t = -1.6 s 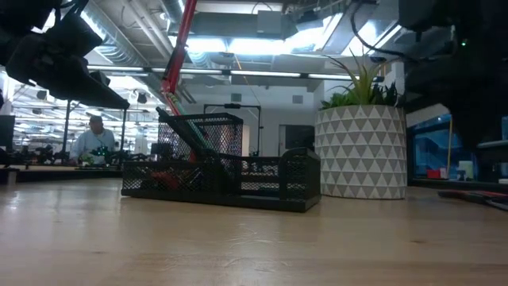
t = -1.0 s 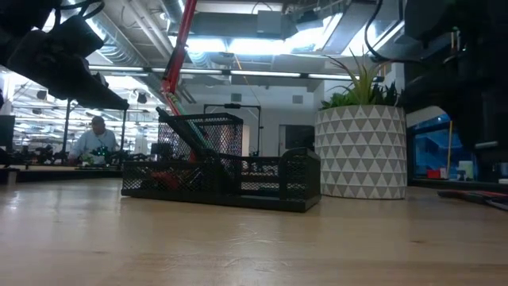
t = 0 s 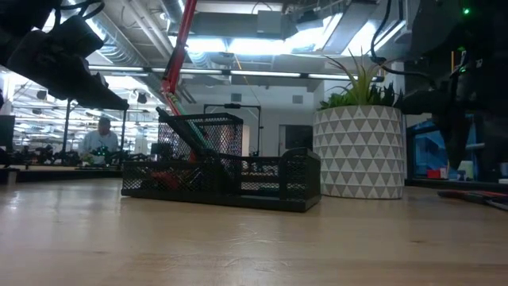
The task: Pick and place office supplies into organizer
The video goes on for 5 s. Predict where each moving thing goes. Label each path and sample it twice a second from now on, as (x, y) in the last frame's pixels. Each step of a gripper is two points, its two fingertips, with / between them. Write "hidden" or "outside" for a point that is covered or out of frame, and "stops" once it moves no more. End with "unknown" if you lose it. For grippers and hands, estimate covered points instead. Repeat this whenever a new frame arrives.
red and black scissors: (486, 199) (486, 199) (486, 199) (482, 199) (483, 199) (483, 198) (484, 198) (464, 168) hidden (183, 29) (179, 57)
robot's right gripper: (454, 172)/(486, 174) (455, 173)/(486, 174) (463, 195)/(496, 199) (448, 193)/(480, 198) (458, 201)/(485, 199) (466, 207)/(485, 207) (468, 206)/(479, 205) (459, 187)/(468, 187) (304, 36)/(309, 46) outside/(203, 4) (171, 45)/(177, 47)

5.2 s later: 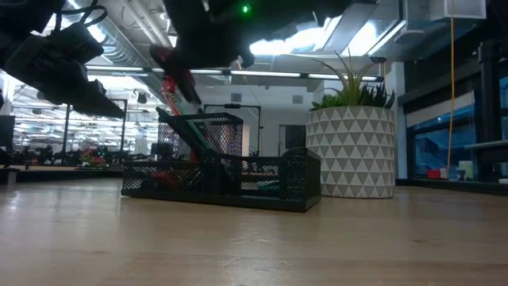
red and black scissors: (176, 75) (175, 109) (177, 115) (177, 115) (171, 115) (166, 115) (153, 115) (114, 115) (112, 115) stops
black mesh desk organizer: (219, 169) (219, 169) (219, 169) (219, 169) (213, 169) (206, 168) (192, 167) (150, 165) (148, 165) stops
plant in triangle-patterned pot: (351, 141) (351, 141) (351, 141) (351, 141) (347, 141) (343, 142) (339, 142) (334, 144) (337, 145) (340, 145) (343, 146)
robot's left gripper: (122, 116)/(117, 112) (122, 116)/(117, 113) (125, 103)/(118, 99) (125, 83)/(118, 76) (136, 123)/(133, 120) (138, 146)/(135, 145) (118, 164)/(111, 162) (73, 172)/(60, 169) (48, 139)/(30, 132) (67, 83)/(50, 70) (67, 83)/(50, 70)
robot's right gripper: (167, 60)/(173, 62) (161, 89)/(170, 90) (163, 65)/(179, 70) (228, 38)/(241, 60) (314, 115)/(327, 122) (329, 183)/(344, 177) (288, 186)/(305, 183) (245, 167)/(262, 167) (254, 171)/(271, 170) (268, 175)/(284, 173) (273, 202)/(289, 198)

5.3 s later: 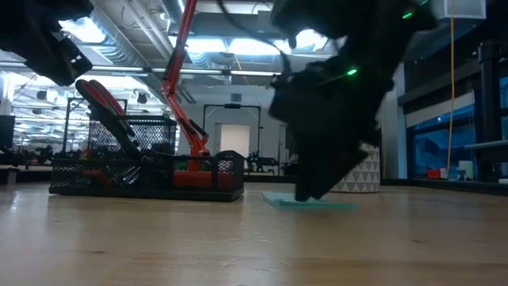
red and black scissors: (109, 114) (121, 105) (121, 114) (121, 114) (121, 114) (121, 114) hidden hidden hidden hidden hidden
black mesh desk organizer: (145, 165) (156, 165) stops
teal sticky note pad: (307, 201) (364, 222) (344, 230) (330, 231) (321, 231) (321, 231) (301, 230) (294, 230) (292, 230) (281, 228) (274, 226)
robot's left gripper: (68, 83)/(51, 70) (58, 87)/(20, 77) (114, 171)/(74, 190) (204, 172)/(178, 203) (215, 188)/(191, 216) (219, 205)/(193, 231) (222, 212)/(196, 236) (218, 223)/(190, 247) (212, 224)/(183, 249) (200, 222)/(171, 248) (202, 206)/(175, 231)
robot's right gripper: (308, 219)/(323, 213) (375, 249)/(375, 238) (348, 244)/(343, 236) (337, 240)/(331, 235) (338, 240)/(329, 234) (337, 239)/(328, 234) (312, 228)/(308, 227) (282, 216)/(283, 219) (284, 223)/(280, 221) (275, 246)/(283, 238) (276, 236)/(293, 231)

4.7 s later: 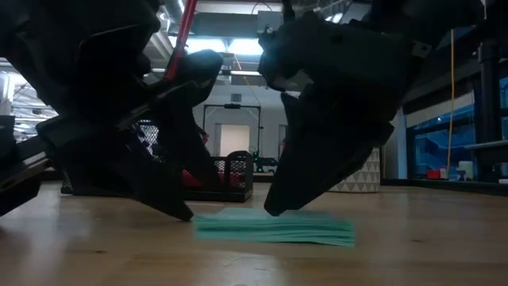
teal sticky note pad: (274, 226) (275, 226) (275, 226) (275, 226) (275, 226) (275, 226) (262, 224) (258, 222) stops
robot's left gripper: (200, 216)/(172, 242) (198, 198)/(168, 226) (182, 193)/(150, 221) (193, 182)/(174, 203) (166, 183)/(137, 203) (148, 170)/(108, 190) (157, 160)/(122, 176) (185, 188)/(158, 213) (177, 191)/(148, 216) (180, 185)/(150, 212) (204, 201)/(175, 231)
robot's right gripper: (277, 240)/(290, 233) (275, 233)/(291, 228) (274, 153)/(272, 145) (298, 119)/(259, 107) (308, 149)/(252, 139) (325, 195)/(258, 185) (300, 240)/(251, 235) (293, 211)/(245, 213) (295, 169)/(250, 176) (292, 208)/(251, 202) (283, 233)/(249, 225)

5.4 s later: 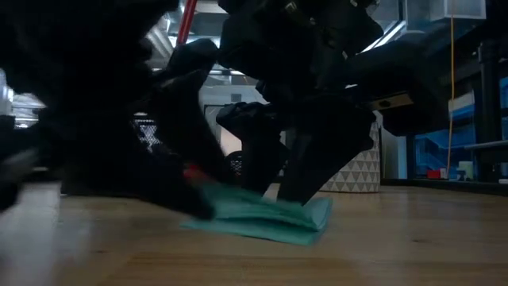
teal sticky note pad: (259, 214) (259, 213) (261, 209) (262, 205) (261, 206) (263, 204) (263, 205) (260, 207) (257, 200) (253, 193) (247, 180)
robot's left gripper: (226, 198)/(203, 227) (238, 194)/(224, 213) (246, 188)/(237, 203) (263, 174)/(256, 187) (232, 196)/(222, 210) (261, 170)/(255, 180) (274, 158)/(270, 167) (253, 185)/(246, 195) (239, 190)/(233, 198) (239, 189)/(239, 189) (232, 142)/(232, 142)
robot's right gripper: (274, 232)/(241, 223) (279, 233)/(245, 225) (276, 232)/(242, 224) (276, 232)/(242, 224) (277, 233)/(243, 225) (275, 232)/(241, 224) (274, 232)/(241, 224) (275, 232)/(242, 224) (276, 233)/(242, 224) (279, 215)/(246, 211) (339, 97)/(302, 112)

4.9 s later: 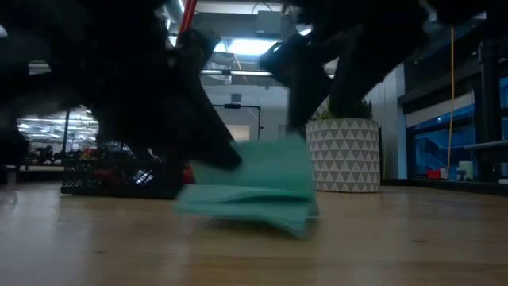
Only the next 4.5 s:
teal sticky note pad: (250, 188) (233, 151) (217, 115) (205, 138) (205, 159) (202, 171) (201, 178) (199, 185) stops
robot's left gripper: (236, 167)/(236, 167) (218, 85)/(218, 85) (211, 100)/(211, 100) (195, 128)/(195, 128) (205, 150)/(205, 150) (204, 155)/(202, 161) (202, 159)/(197, 168) (196, 72)/(193, 73) (149, 58)/(145, 54) (144, 70)/(143, 68)
robot's right gripper: (326, 115)/(288, 128) (380, 73)/(347, 92) (392, 102)/(363, 117) (390, 101)/(360, 116) (383, 103)/(356, 116) (383, 103)/(356, 116) (383, 102)/(357, 116) (393, 71)/(362, 91) (450, 23)/(414, 49) (450, 56)/(421, 75)

